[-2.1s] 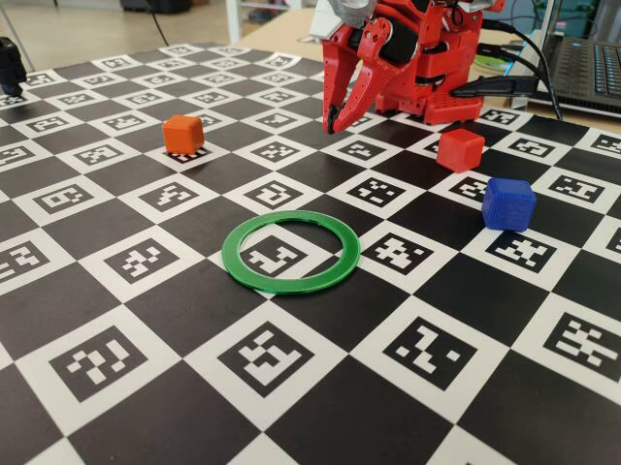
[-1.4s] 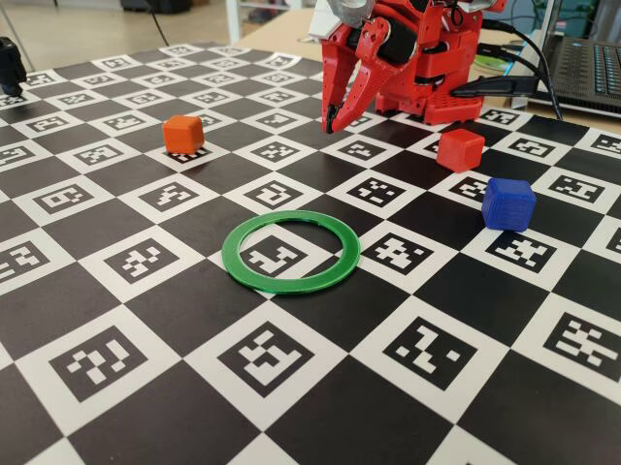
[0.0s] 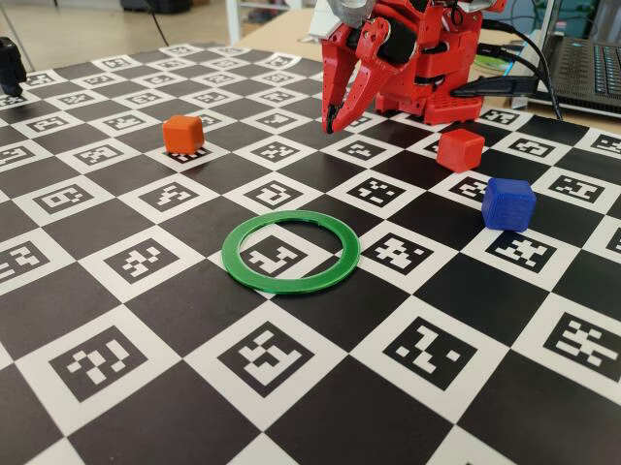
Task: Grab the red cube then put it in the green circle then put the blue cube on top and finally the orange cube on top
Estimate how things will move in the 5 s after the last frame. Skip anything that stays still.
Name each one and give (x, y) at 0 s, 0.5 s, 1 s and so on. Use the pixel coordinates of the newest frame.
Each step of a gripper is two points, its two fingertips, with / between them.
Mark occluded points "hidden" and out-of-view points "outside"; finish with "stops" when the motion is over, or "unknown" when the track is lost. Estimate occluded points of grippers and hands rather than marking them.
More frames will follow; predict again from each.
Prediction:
red robot gripper: (333, 132)/(327, 132) (337, 115)/(332, 115) (346, 46)/(343, 45) outside outside (403, 39)/(476, 35) (409, 90)/(475, 67) (421, 121)/(474, 94) (436, 140)/(479, 116) (438, 159)/(479, 135) (435, 168)/(480, 146)

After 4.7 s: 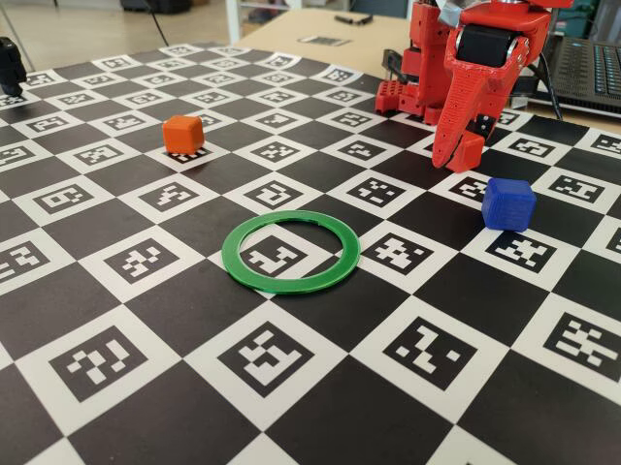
red cube: (460, 150) (460, 150) (460, 150) (460, 150) (457, 151) (455, 152) (455, 152) (452, 150) (444, 138) (428, 124) (405, 118)
red robot gripper: (438, 167)/(478, 142) (432, 169)/(480, 149) (427, 171)/(483, 156) (423, 174)/(483, 161) (420, 177)/(479, 161) (417, 180)/(475, 161) (432, 177)/(473, 160) (437, 174)/(469, 157) (429, 161)/(461, 143) (414, 149)/(446, 129) (391, 145)/(422, 123)

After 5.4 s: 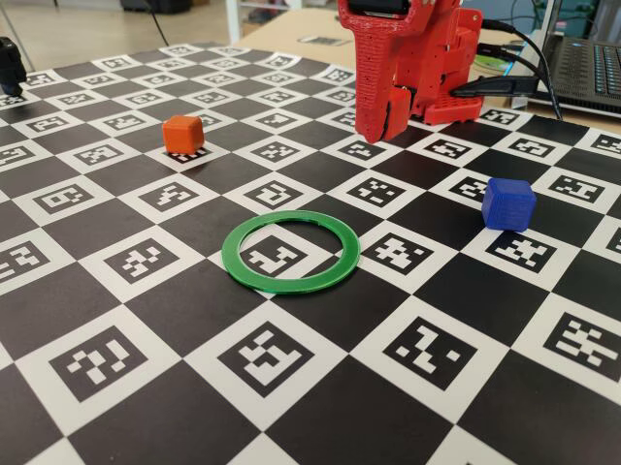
red cube: (386, 113) (357, 147) (321, 177) (301, 210) (292, 225) (288, 228) stops
red robot gripper: (372, 141)/(403, 118) (340, 177)/(376, 151) (304, 209)/(343, 182) (283, 243)/(326, 215) (274, 259)/(317, 229) (259, 266)/(313, 232) (246, 246)/(314, 211) (283, 170)/(363, 140) (381, 136)/(448, 110) (441, 152)/(491, 125) (462, 170)/(503, 142)

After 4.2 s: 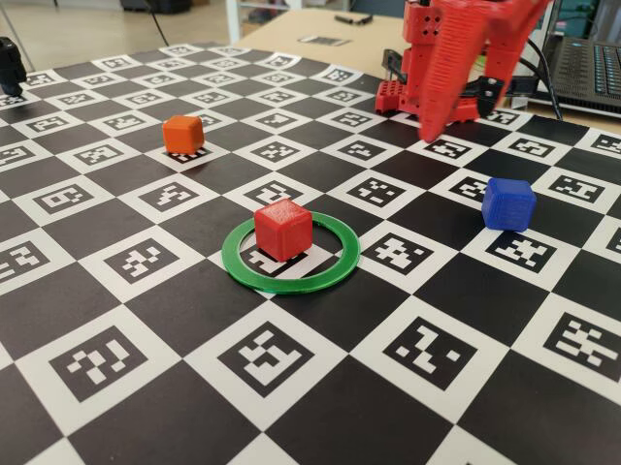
blue cube: (508, 204) (509, 208) (510, 211) (510, 213) (510, 213) (510, 213) (510, 213) (510, 213) (511, 210) (512, 180) (435, 135)
red robot gripper: (428, 141)/(484, 115) (449, 159)/(496, 132) (470, 177)/(508, 149) (489, 193)/(518, 165) (489, 217)/(518, 187) (489, 237)/(510, 202) (497, 242)/(502, 202) (503, 245)/(498, 201) (505, 234)/(503, 199) (503, 196)/(511, 167) (414, 146)/(443, 119)

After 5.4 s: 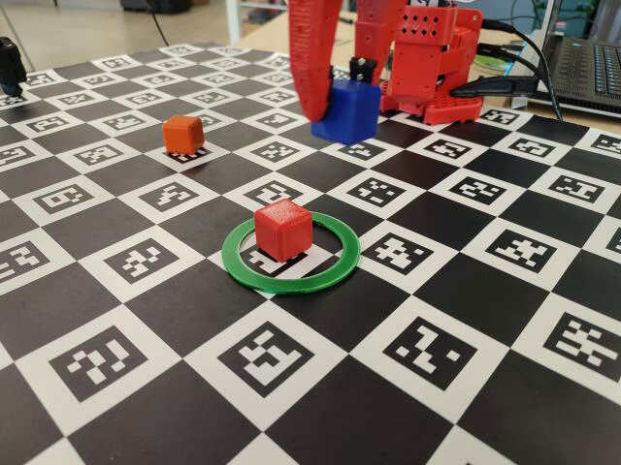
blue cube: (345, 112) (303, 149) (285, 187) stops
red robot gripper: (315, 120)/(360, 93) (271, 160)/(318, 128) (252, 199)/(301, 168) (247, 203)/(295, 171) outside outside outside outside (129, 137)/(205, 116) (137, 150)/(204, 127) (144, 155)/(200, 128)

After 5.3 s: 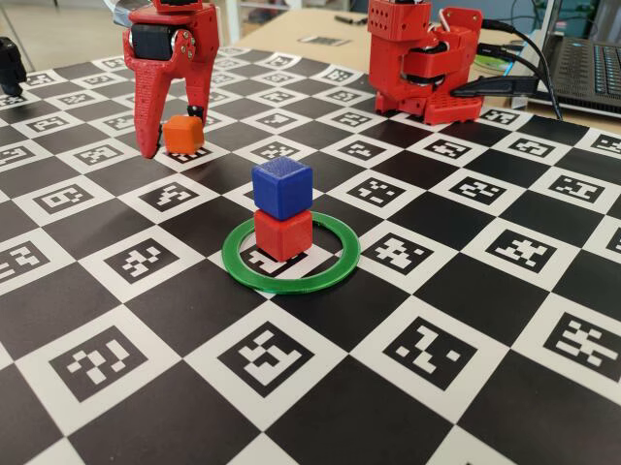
orange cube: (183, 135) (190, 133) (174, 67) (218, 59) (282, 100) (278, 115) (277, 139) (284, 140) (284, 142) (282, 144) (279, 146)
red robot gripper: (148, 158)/(197, 129) (184, 149)/(205, 129) (164, 82)/(191, 65) (199, 78)/(242, 60) (258, 123)/(309, 101) (254, 139)/(306, 116) (254, 164)/(305, 139) (265, 168)/(313, 141) (264, 168)/(313, 143) (238, 141)/(314, 122) (205, 107)/(314, 95)

